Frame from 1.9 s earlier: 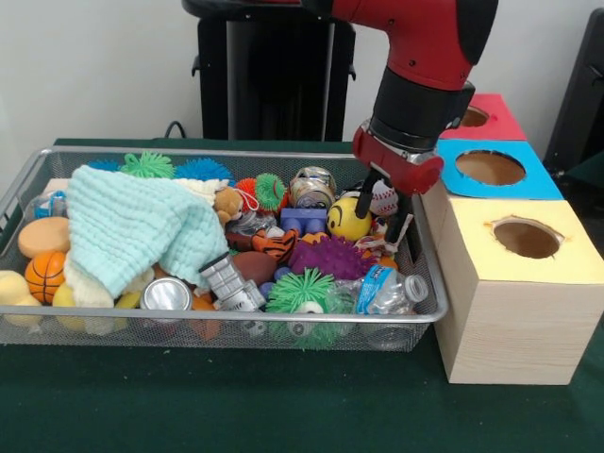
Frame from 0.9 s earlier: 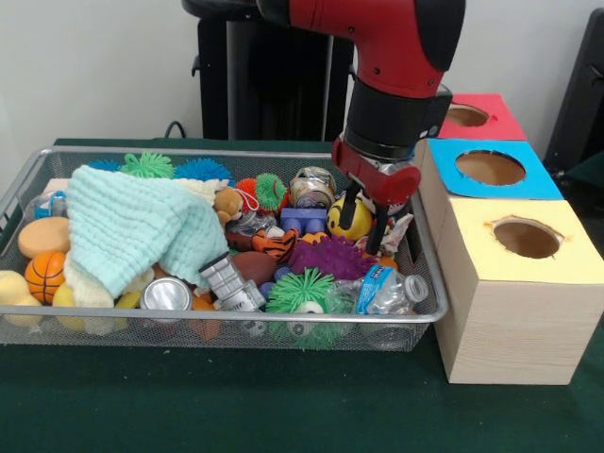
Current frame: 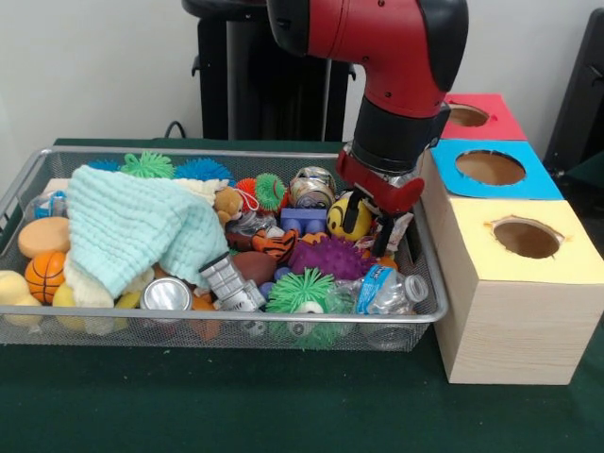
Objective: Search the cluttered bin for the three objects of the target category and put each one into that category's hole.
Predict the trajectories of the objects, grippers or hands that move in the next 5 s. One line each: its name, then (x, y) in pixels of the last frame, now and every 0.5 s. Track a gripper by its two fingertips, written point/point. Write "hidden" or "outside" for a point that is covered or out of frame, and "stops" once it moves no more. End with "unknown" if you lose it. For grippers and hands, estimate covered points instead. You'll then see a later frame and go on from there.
gripper: (367, 248)/(345, 231) (370, 253)/(346, 237) (373, 256)/(347, 241) (366, 259)/(350, 251) (366, 259)/(366, 259) (373, 261)/(370, 260) (389, 269)/(359, 258) (389, 268)/(360, 257) (391, 255)/(361, 245) (390, 249)/(361, 239) (389, 248)/(360, 239)

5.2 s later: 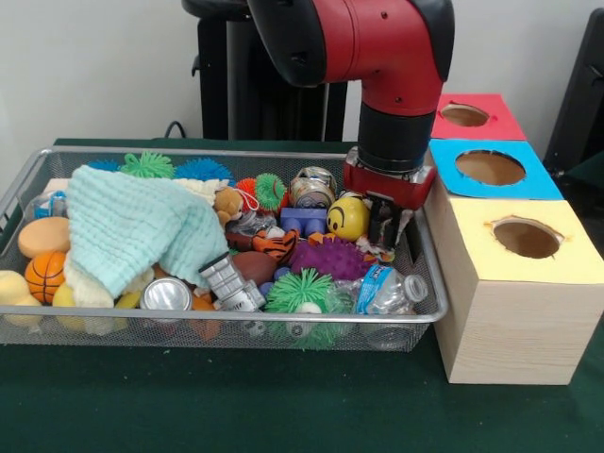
gripper: (386, 246)/(366, 240) (376, 244)/(376, 244) (377, 240)/(377, 240) (386, 202)/(386, 202) (405, 186)/(405, 186) (407, 186)/(407, 186) (405, 191)/(405, 191) (402, 193)/(402, 193) (370, 203)/(370, 203) (349, 218)/(332, 207) (350, 224)/(329, 211)

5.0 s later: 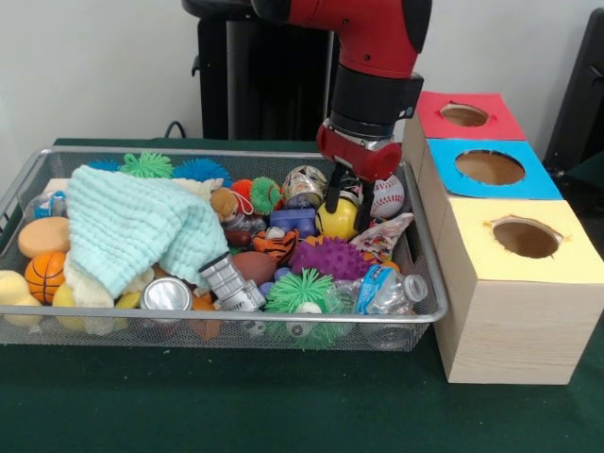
gripper: (350, 224)/(329, 211) (356, 223)/(334, 210) (361, 219)/(338, 206) (360, 213)/(338, 200) (374, 222)/(351, 209) (388, 226)/(364, 213) (379, 247)/(356, 232) (372, 268)/(349, 252) (363, 263)/(363, 263) (375, 275)/(362, 267) (391, 276)/(365, 260)

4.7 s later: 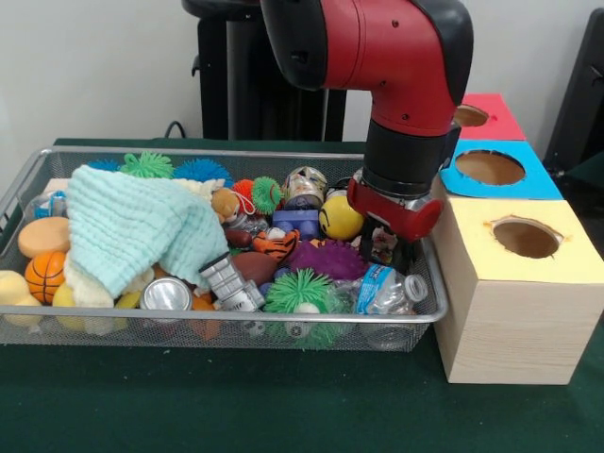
gripper: (387, 280)/(361, 265) (392, 267)/(366, 252) (397, 243)/(370, 229) (400, 234)/(374, 220) (397, 229)/(372, 215) (387, 218)/(363, 204) (380, 221)/(356, 208) (383, 229)/(358, 216) (386, 237)/(360, 224) (386, 239)/(360, 226) (384, 243)/(359, 230)

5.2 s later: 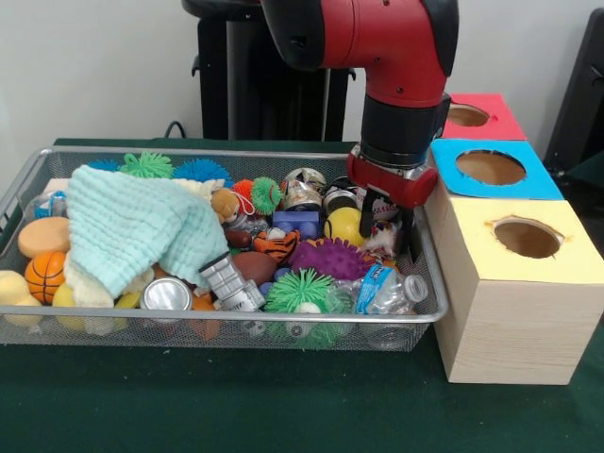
crumpled colorful wrapper: (381, 243) (382, 243) (385, 239) (385, 239) (379, 224) (362, 200) (362, 182) (375, 163) (381, 139) (407, 126) (450, 128)
gripper: (389, 248)/(364, 235) (386, 246)/(362, 231) (375, 242)/(367, 236) (368, 240)/(368, 240) (364, 228)/(364, 228) (345, 190)/(345, 190) (349, 172)/(349, 172) (361, 158)/(361, 158) (367, 130)/(367, 130) (390, 117)/(390, 117) (435, 120)/(435, 120)

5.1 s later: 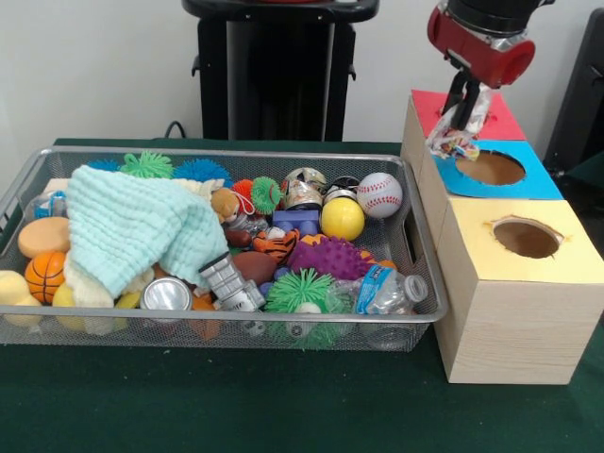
crumpled colorful wrapper: (459, 128) (486, 134) (504, 152) (512, 162) (521, 170) (544, 177) (560, 187) (557, 197) (545, 208) (540, 219) (534, 225)
gripper: (447, 121)/(447, 121) (477, 126)/(477, 126) (491, 144)/(491, 144) (498, 155)/(498, 155) (506, 163)/(506, 163) (538, 169)/(538, 169) (549, 179)/(549, 179) (546, 191)/(546, 191) (533, 204)/(533, 204) (529, 212)/(519, 205) (537, 221)/(503, 198)

